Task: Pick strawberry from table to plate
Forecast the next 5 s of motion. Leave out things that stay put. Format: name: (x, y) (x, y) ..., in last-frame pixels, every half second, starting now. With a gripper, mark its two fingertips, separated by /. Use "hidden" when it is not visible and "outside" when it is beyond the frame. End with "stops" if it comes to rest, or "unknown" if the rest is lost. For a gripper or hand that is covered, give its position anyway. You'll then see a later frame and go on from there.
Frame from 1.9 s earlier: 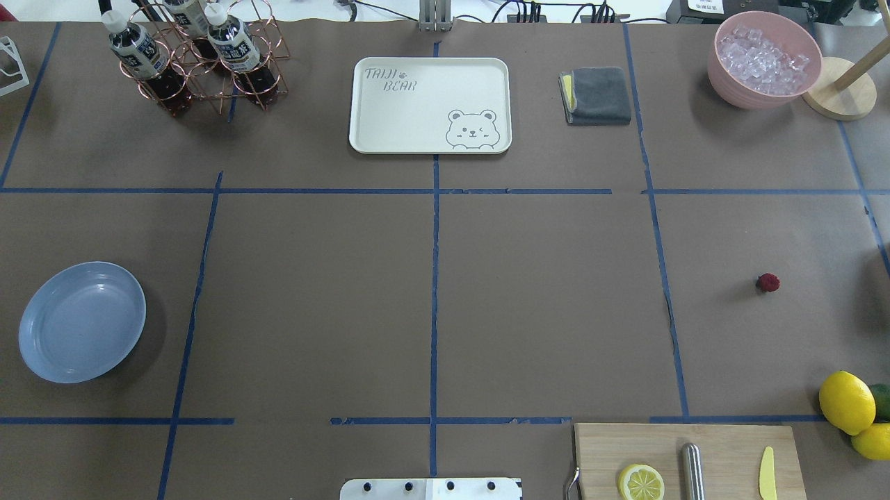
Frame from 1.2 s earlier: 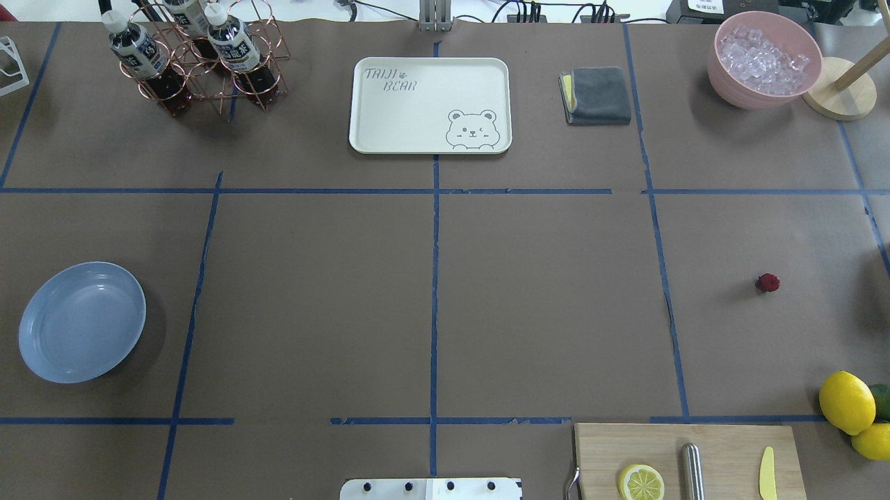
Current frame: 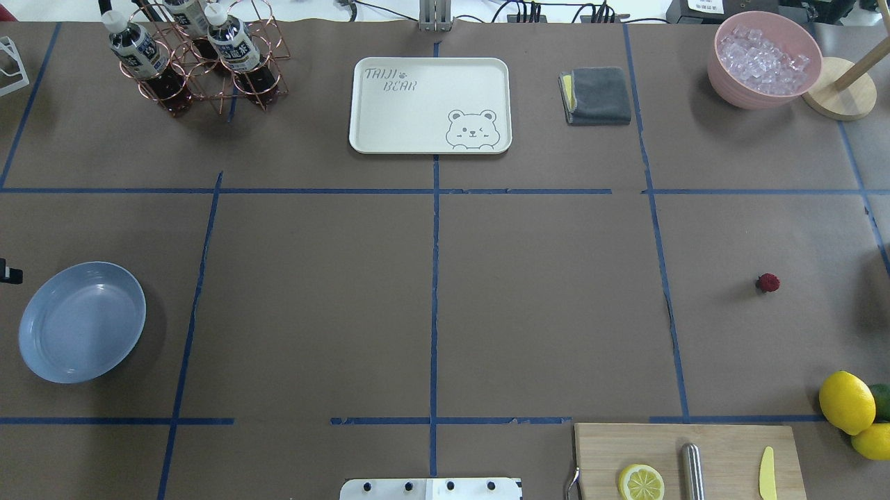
blue plate: (82, 322) (82, 322) (83, 320) (86, 312) (91, 302) (120, 262) (211, 211) (325, 190) (372, 212) (403, 244) (433, 275)
robot's left gripper: outside/(17, 277) outside/(38, 292) (4, 312)/(49, 307) (30, 313)/(36, 312) (36, 314)/(39, 314) (56, 268)/(58, 267) (139, 201)/(142, 200) (267, 206)/(269, 205) (337, 241)/(339, 240) (372, 285)/(374, 284) (361, 286)/(385, 279)
robot's right gripper: outside outside outside outside outside outside (828, 178)/(881, 181) (778, 220)/(832, 221) (765, 260)/(818, 258) (760, 268)/(813, 266) (759, 268)/(812, 265)

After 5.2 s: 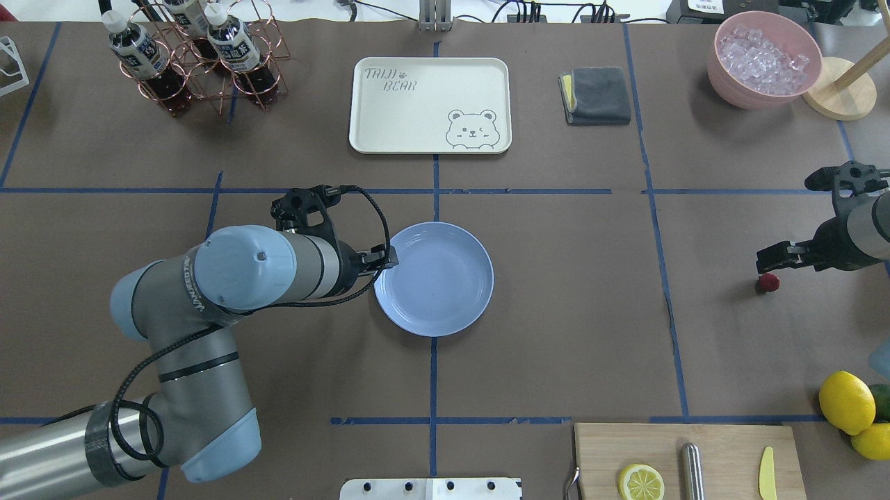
red strawberry: (768, 283) (768, 283) (768, 283) (768, 283) (768, 283) (766, 283) (755, 276) (713, 251) (650, 237) (532, 250) (451, 250)
robot's left gripper: (347, 272)/(384, 261) (305, 226)/(358, 213) (288, 215)/(342, 201) (282, 212)/(336, 198) (280, 210)/(334, 195) (280, 209)/(334, 194) (278, 207)/(332, 192) (228, 162)/(285, 150) (114, 109)/(176, 114) outside/(55, 118) outside
robot's right gripper: (759, 269)/(812, 266) (748, 275)/(798, 271) (735, 273)/(784, 268) (738, 276)/(788, 271) (743, 281)/(785, 277) (746, 284)/(784, 281) (753, 280)/(770, 278) (738, 261)/(755, 259) (633, 231)/(652, 230) (511, 252)/(531, 252) (439, 250)/(458, 249)

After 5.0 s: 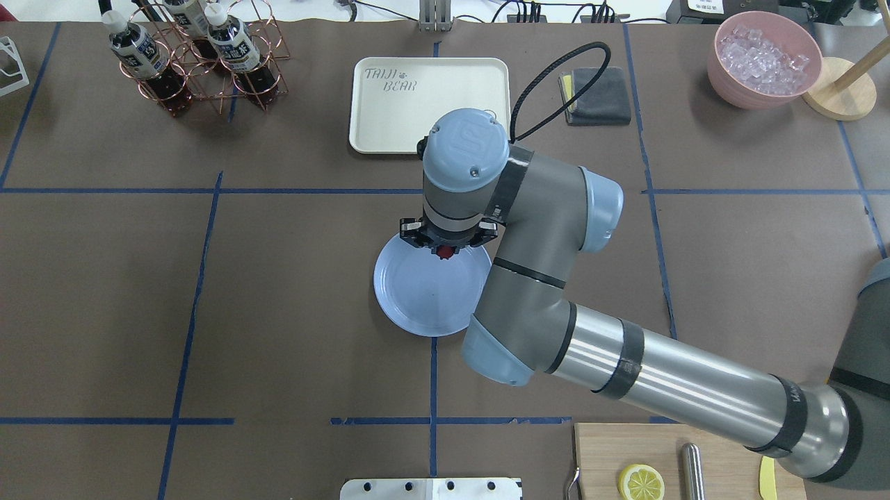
red strawberry: (445, 250) (432, 257) (430, 268) (432, 275) stops
robot's right gripper: (436, 249)/(455, 249) (417, 256)/(435, 255) (423, 270)/(441, 269) (425, 276)/(445, 275) (409, 264)/(462, 263) (500, 207)/(560, 205) (654, 151)/(715, 144) (853, 149)/outside outside outside outside

